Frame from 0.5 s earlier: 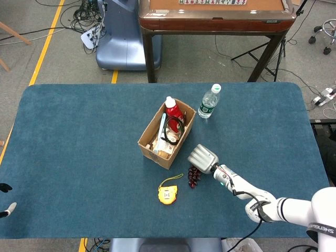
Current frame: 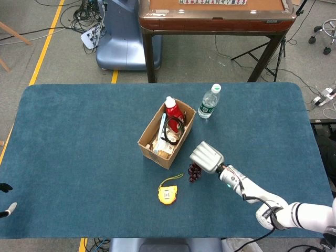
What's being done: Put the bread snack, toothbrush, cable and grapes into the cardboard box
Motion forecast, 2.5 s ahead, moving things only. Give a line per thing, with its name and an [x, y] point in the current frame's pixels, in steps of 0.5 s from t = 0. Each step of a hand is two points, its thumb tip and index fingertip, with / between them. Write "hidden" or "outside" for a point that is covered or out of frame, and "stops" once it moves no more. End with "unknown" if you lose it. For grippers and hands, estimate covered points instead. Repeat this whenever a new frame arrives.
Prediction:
bunch of dark red grapes: [196, 169] [192, 156] [179, 135] [167, 124] stops
left robot hand: [15, 203]/[12, 188] [16, 204]/[13, 188] [17, 204]/[13, 188] [17, 203]/[13, 188] [18, 203]/[14, 188] [24, 201]/[20, 185]
right robot hand: [197, 163]/[193, 159] [196, 150]/[192, 144] [187, 135]/[179, 122] [173, 130]/[158, 102] [190, 131]/[173, 100] [247, 150]/[234, 118]

